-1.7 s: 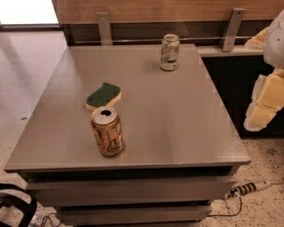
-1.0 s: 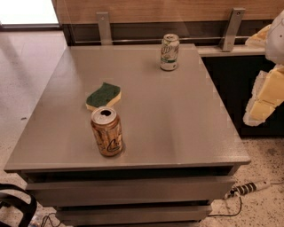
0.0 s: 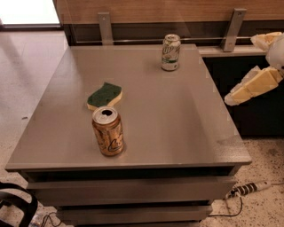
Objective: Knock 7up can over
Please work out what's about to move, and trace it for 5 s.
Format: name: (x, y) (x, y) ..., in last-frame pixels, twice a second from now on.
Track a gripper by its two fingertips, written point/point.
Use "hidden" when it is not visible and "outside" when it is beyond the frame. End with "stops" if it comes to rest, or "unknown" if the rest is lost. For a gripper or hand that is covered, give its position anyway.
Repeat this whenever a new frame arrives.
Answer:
robot gripper with yellow fingers: (228, 101)/(253, 40) (220, 92)/(247, 37) (212, 81)/(240, 33) (204, 73)/(231, 31) (197, 65)/(222, 29) (189, 62)/(216, 31) (183, 61)/(210, 36) (178, 60)/(204, 39) (174, 60)/(199, 39) (169, 60)/(193, 40) (165, 61)/(189, 40)

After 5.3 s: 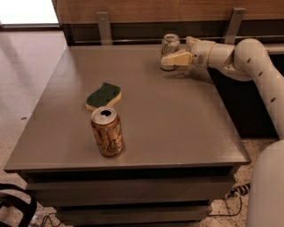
white and green 7up can: (170, 52) (170, 52) (170, 51) (169, 51) (169, 51) (171, 50) (176, 48) (181, 46) (183, 45) (184, 47) (182, 52)
robot gripper with yellow fingers: (163, 61)/(187, 40) (162, 57)/(174, 44) (162, 55)/(168, 46) (161, 54)/(167, 46) (161, 54)/(167, 45) (164, 53)/(169, 45) (169, 53)/(174, 44) (173, 52)/(177, 43) (176, 52)/(180, 43) (177, 54)/(180, 45) (175, 59)/(179, 50)

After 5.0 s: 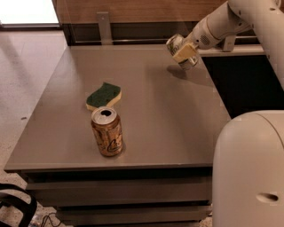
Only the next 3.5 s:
white and green 7up can: (182, 52) (182, 57) (180, 60) (175, 63) (173, 64) stops
robot gripper with yellow fingers: (175, 59)/(179, 50) (174, 64)/(178, 54) (173, 67)/(177, 58) (169, 70)/(172, 61) (167, 71)/(170, 62) (167, 72)/(170, 62) (166, 73)/(170, 61) (165, 79)/(172, 55)

